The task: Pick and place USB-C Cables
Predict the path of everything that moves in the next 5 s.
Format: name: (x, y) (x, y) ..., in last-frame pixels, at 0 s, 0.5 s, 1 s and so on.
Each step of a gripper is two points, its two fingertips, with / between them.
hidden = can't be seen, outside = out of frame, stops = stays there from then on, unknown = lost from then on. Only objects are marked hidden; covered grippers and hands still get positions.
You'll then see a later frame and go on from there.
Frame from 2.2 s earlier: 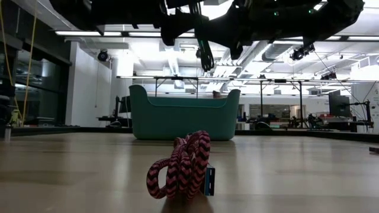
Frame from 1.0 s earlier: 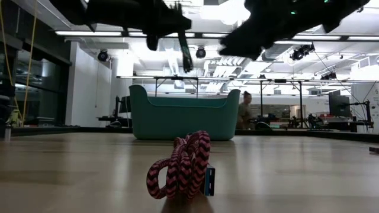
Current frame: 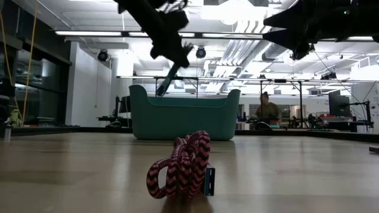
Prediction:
teal and black coiled cable: (175, 69) (190, 102) (186, 114) (184, 118) hidden hidden hidden hidden hidden hidden hidden
robot's left gripper: (185, 64)/(185, 64) (195, 104)/(195, 104) (191, 116)/(191, 116) (190, 117)/(191, 117) (188, 116)/(191, 117) (194, 87)/(201, 86) (182, 22)/(185, 13) (134, 15)/(130, 1) (130, 15)/(124, 1) stops
robot's right gripper: (263, 22)/(262, 35) (263, 25)/(262, 38) (262, 27)/(262, 40) (262, 27)/(262, 40) (262, 28)/(262, 40) (262, 28)/(262, 40) (262, 29)/(262, 41) (263, 26)/(262, 39) (267, 16)/(262, 33) (267, 11)/(259, 30) outside/(249, 6)

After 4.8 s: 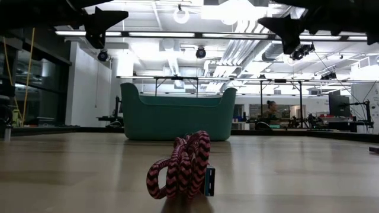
gray braided coiled cable: hidden hidden hidden hidden hidden (201, 143) (275, 81) (262, 74) (224, 43) (196, 28) (185, 21)
robot's left gripper: (130, 15)/(124, 1) (129, 14)/(124, 1) (130, 16)/(124, 3) (130, 21)/(124, 8) (130, 21)/(125, 8) (130, 20)/(125, 8) (130, 20)/(125, 8) (129, 14)/(123, 2) (128, 12)/(121, 1) (137, 18)/(133, 6) (153, 22)/(151, 10)
robot's right gripper: outside/(258, 18) (223, 11)/(226, 31) (192, 94)/(212, 103) (176, 127)/(199, 126) (176, 143)/(199, 142) (196, 143)/(198, 143) (262, 87)/(262, 87) (231, 40)/(231, 40) (206, 28)/(206, 28) (198, 31)/(198, 31) (179, 11)/(179, 11)

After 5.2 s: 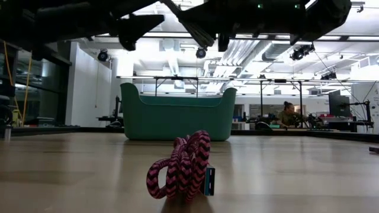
gray braided coiled cable: (184, 18) (181, 19) (179, 19) (177, 19) (177, 19) (162, 25) (144, 30) (143, 40) hidden hidden hidden
robot's left gripper: (165, 20)/(164, 5) (175, 15)/outside (179, 12)/outside (177, 15)/(177, 6) (177, 12)/(177, 12) (174, 15)/(174, 15) (148, 28)/(148, 28) (150, 31)/(150, 31) (176, 62)/(176, 62) (185, 93)/(185, 93) (175, 122)/(175, 122)
robot's right gripper: (180, 16)/(180, 17) (179, 15)/(180, 15) (169, 11)/(169, 11) (168, 13)/(168, 13) (168, 15)/(169, 18) (184, 26)/(188, 34) (245, 16)/(244, 28) stops

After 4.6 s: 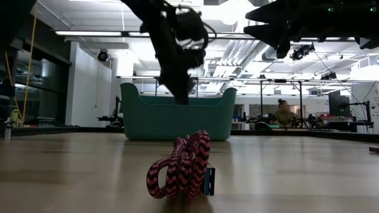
pink and black braided cable: (183, 166) (183, 166) (183, 166) (183, 166) (183, 166) (183, 166) (183, 166) (183, 166) (183, 166) (183, 166) (212, 164)
robot's left gripper: (184, 102)/(184, 102) (175, 122)/(175, 122) (175, 121)/(176, 122) (176, 95)/(181, 96) (178, 26)/(182, 19) (150, 22)/(148, 10) (148, 25)/(147, 14) (171, 24)/(166, 17) (210, 85)/(187, 94) (214, 160)/(181, 177) (205, 171)/(191, 177)
robot's right gripper: (244, 16)/(243, 29) (244, 17)/(243, 29) (244, 18)/(243, 31) (244, 20)/(243, 32) (244, 21)/(243, 33) (244, 21)/(243, 33) (244, 22)/(243, 33) (244, 22)/(243, 33) stops

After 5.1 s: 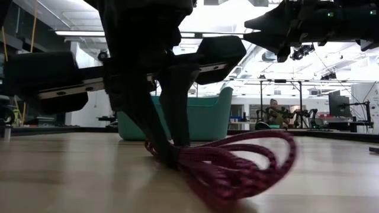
pink and black braided cable: (219, 164) (218, 120) (181, 77) (144, 34) (128, 11) (149, 32) (170, 73) hidden hidden hidden hidden
robot's left gripper: (201, 173)/(197, 175) (197, 147)/(197, 147) (179, 34)/(179, 34) outside (131, 2)/(131, 2) (155, 26)/(155, 26) (168, 89)/(168, 89) (167, 130)/(167, 130) (165, 130)/(166, 131) (177, 103)/(181, 104) (173, 31)/(175, 25)

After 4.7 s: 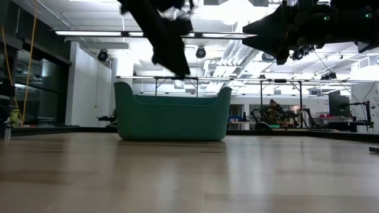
robot's left gripper: (183, 79)/(187, 78) outside (114, 10)/outside stops
robot's right gripper: (242, 30)/(241, 41) (242, 29)/(241, 40) (242, 29)/(241, 39) (242, 29)/(241, 39) (267, 16)/(266, 26) (294, 15)/(290, 26) (289, 36)/(289, 37) (288, 54)/(288, 54) (297, 53)/(297, 53) (302, 48)/(302, 48) (306, 47)/(306, 47)

